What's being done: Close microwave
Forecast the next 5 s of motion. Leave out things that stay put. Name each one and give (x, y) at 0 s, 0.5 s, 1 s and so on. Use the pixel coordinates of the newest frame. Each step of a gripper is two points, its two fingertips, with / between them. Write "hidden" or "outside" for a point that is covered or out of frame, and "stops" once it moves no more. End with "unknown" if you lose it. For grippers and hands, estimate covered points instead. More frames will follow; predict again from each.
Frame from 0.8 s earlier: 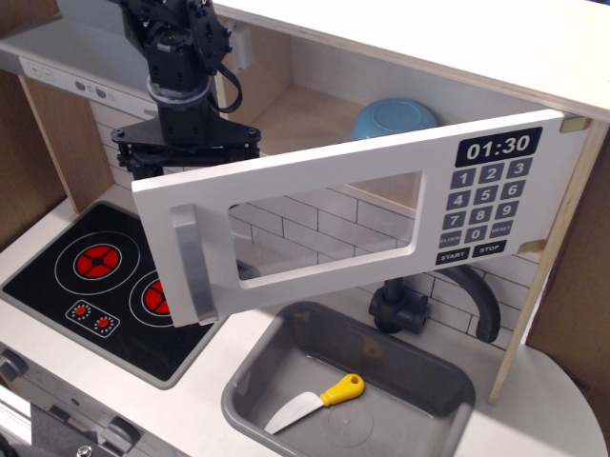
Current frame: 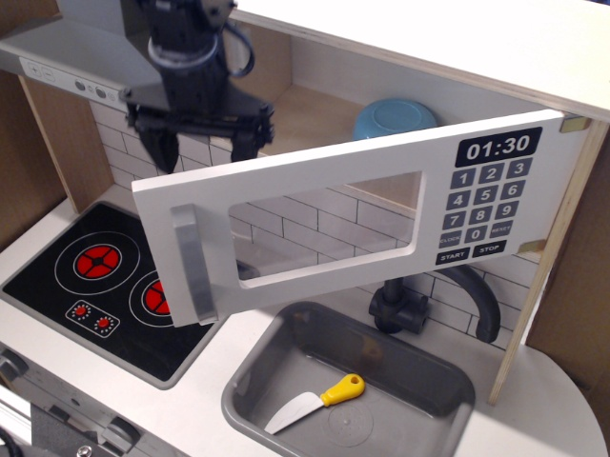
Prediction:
white microwave door: (362, 219) (362, 219) (362, 219) (362, 212) (361, 204) (362, 196) (362, 189) (362, 189) (366, 175) (375, 152) (383, 139)
black robot gripper: (168, 172)/(240, 170) (196, 117)/(274, 133) (212, 117)/(290, 147) (216, 135)/(293, 172) (220, 145)/(298, 185) (221, 144)/(307, 179) (222, 143)/(316, 172) (241, 228)/(328, 251) (251, 254)/(333, 267) (257, 206)/(330, 215) (266, 178)/(333, 188)

